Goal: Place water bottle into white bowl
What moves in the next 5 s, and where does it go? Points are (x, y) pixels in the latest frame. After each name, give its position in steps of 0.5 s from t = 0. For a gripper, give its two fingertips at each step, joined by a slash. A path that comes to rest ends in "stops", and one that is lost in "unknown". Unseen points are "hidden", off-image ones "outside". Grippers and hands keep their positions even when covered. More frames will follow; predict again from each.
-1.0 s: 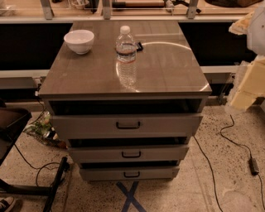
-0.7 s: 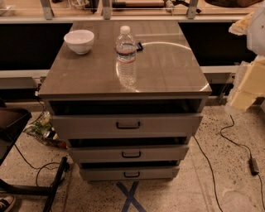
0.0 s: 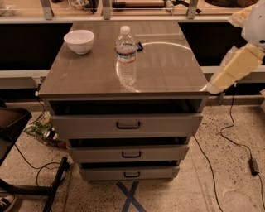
robot gripper: (211, 89)/(230, 19) (191, 79)/(220, 23) (175, 69)/(212, 23) (162, 65)/(202, 25) (152, 74)/(188, 34) (139, 81)/(171, 47) (131, 81)/(162, 50) (127, 76)/(157, 45) (122, 72)/(151, 42) (120, 68)/(142, 45) (120, 64)/(135, 48)

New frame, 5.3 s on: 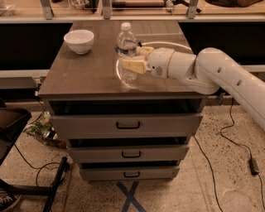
clear plastic water bottle: (127, 54) (125, 50) (123, 35) (112, 22) (101, 8) (89, 4) (80, 3) (77, 10) (75, 17) (75, 22) (75, 24)
robot gripper: (120, 62)/(131, 51) (118, 57)/(129, 46) (116, 43)/(125, 33) (104, 26)/(114, 18) (93, 10)/(103, 3) (81, 6)/(91, 0) (71, 5)/(82, 0) (68, 11)/(79, 5) (67, 17)/(77, 11) (67, 24)/(77, 17) (67, 27)/(77, 19)

